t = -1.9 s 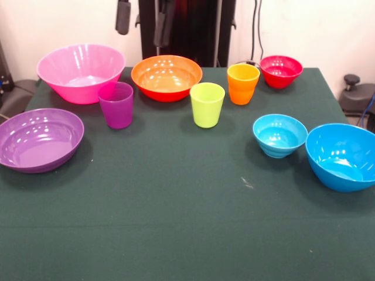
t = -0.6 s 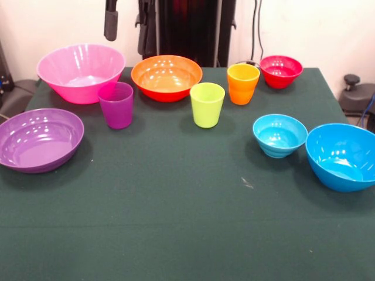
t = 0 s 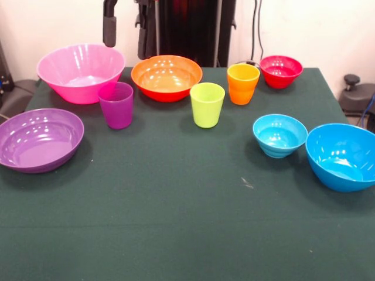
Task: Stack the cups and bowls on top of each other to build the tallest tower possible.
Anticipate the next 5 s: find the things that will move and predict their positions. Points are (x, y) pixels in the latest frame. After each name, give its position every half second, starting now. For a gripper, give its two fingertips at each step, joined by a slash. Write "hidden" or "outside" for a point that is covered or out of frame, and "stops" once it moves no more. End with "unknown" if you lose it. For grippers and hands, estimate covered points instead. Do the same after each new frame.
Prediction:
gripper: (138, 57)/(114, 48) (143, 57)/(118, 48) (159, 70)/(135, 60) (168, 98)/(145, 90) (171, 109)/(149, 101) (161, 98)/(142, 91) (155, 76)/(136, 70) (159, 68)/(138, 63) (159, 76)/(139, 70) (161, 83)/(141, 77) (152, 82)/(133, 77)

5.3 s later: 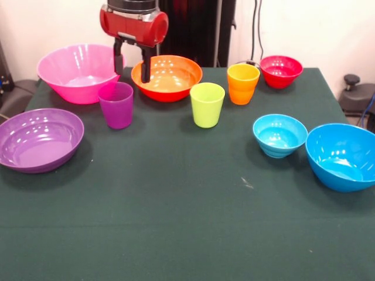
gripper: (143, 82)/(124, 75) (129, 83)/(111, 76) (131, 89)/(113, 82) (141, 97)/(124, 90) (147, 99)/(131, 93) (144, 99)/(128, 93) (141, 99)/(124, 93) (131, 101)/(116, 95) (130, 103)/(115, 97) stops

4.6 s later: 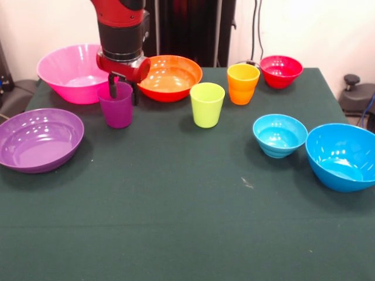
purple cup: (116, 105) (114, 104) (112, 104) (108, 104) (107, 104) (111, 105) (124, 107) (135, 111) (137, 114) (134, 117) (133, 122)
gripper: (133, 105)/(118, 99) (131, 104)/(115, 98) (132, 108)/(117, 102) (123, 109)/(123, 109) (122, 109)/(122, 109) (126, 110)/(126, 110) (141, 113)/(141, 113) (152, 115)/(152, 115) (153, 120)/(153, 120) (146, 126)/(146, 126) (146, 131)/(146, 131)

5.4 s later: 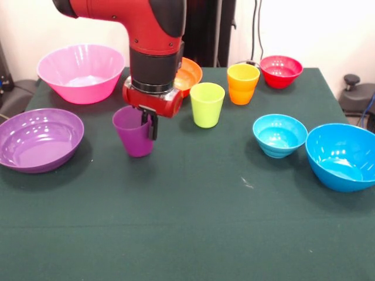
purple cup: (134, 131) (149, 133) (162, 135) (154, 140) (145, 146) (153, 151) (160, 153) (163, 153) stops
gripper: (149, 138)/(149, 138) (166, 140)/(166, 140) (179, 143)/(179, 143) (172, 148)/(172, 148) (161, 154)/(161, 154) (168, 160)/(168, 160) (176, 161)/(176, 161) (183, 164)/(164, 157) (181, 164)/(162, 156) (178, 159)/(159, 151) (185, 143)/(164, 135)

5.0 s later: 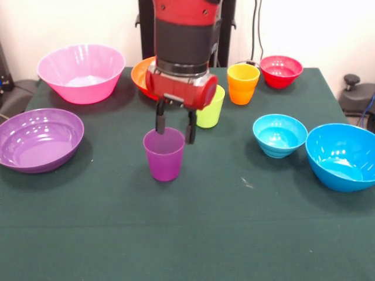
gripper: (185, 143)/(164, 135) (201, 124)/(179, 116) (174, 112)/(153, 104) (127, 104)/(110, 95) (114, 91)/(99, 82) (116, 80)/(102, 71) (111, 76)/(98, 67) (107, 75)/(93, 66) (112, 78)/(98, 69) (118, 84)/(103, 76) (122, 96)/(107, 88)

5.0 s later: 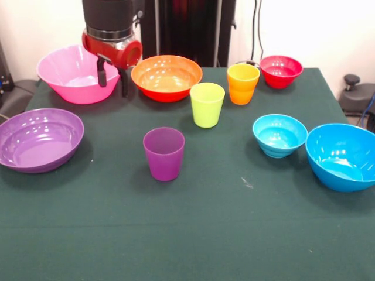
gripper: (124, 101)/(109, 93) (118, 104)/(104, 97) (106, 93)/(93, 85) (101, 82)/(88, 74) (101, 81)/(88, 73) (102, 81)/(88, 74) (106, 86)/(93, 79) (110, 89)/(97, 82) (112, 90)/(99, 82) (118, 83)/(106, 76) (119, 75)/(107, 68)

